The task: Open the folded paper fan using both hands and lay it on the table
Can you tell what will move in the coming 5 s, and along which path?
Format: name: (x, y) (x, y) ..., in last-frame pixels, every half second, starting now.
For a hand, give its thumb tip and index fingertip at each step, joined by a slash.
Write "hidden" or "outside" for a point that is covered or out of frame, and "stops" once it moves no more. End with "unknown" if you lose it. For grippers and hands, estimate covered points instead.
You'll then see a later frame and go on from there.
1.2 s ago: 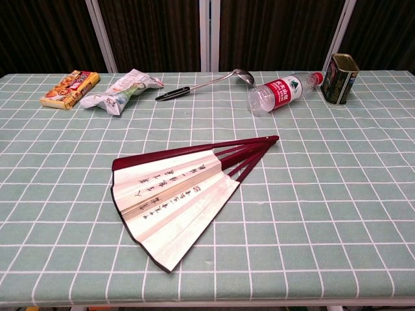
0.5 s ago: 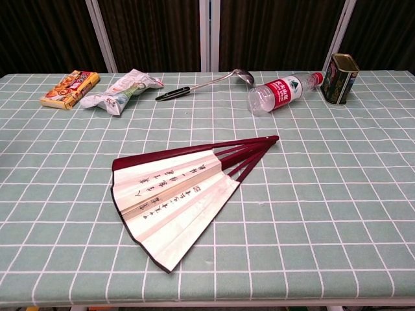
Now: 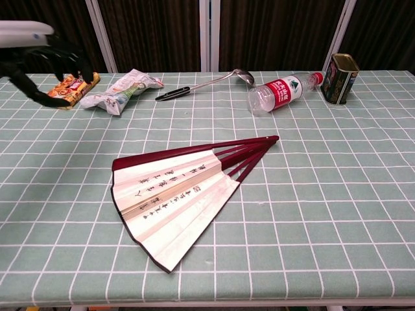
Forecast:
paper folding fan with dark red ribs: (183, 190) (183, 190) (183, 190) (183, 190) (183, 191) (181, 186) (156, 146) (101, 60) (101, 39) (127, 37) (130, 28)
left robot hand: (69, 104)/(90, 82) (145, 131)/(166, 114) (172, 144)/(189, 130) (179, 152)/(197, 140) (186, 158)/(201, 145) (191, 154)/(200, 138) (174, 111)/(176, 93) (125, 16)/(120, 1) outside outside outside
right robot hand: outside outside outside outside outside outside outside (409, 115)/(361, 86) (291, 98)/(257, 79) (211, 58)/(197, 39) (210, 29)/(204, 15)

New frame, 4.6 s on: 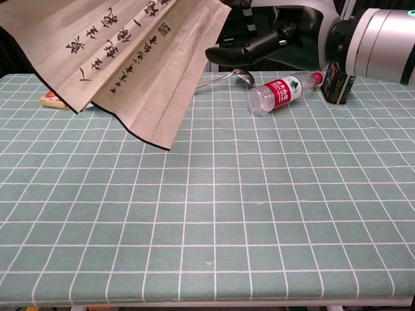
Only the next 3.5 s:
paper folding fan with dark red ribs: (128, 36) (131, 26) (149, 31) (183, 56) (210, 80) (205, 118) (200, 159) (196, 162)
left robot hand: outside outside outside outside (103, 97)/(103, 77) (107, 142)/(131, 106) (103, 177)/(159, 113) (101, 173)/(152, 108)
right robot hand: (206, 53)/(196, 35) (211, 23)/(206, 10) (243, 10)/(240, 1) (298, 7)/(290, 1) (349, 15)/(333, 11) (367, 75)/(342, 46) (374, 120)/(355, 55) (390, 122)/(372, 56)

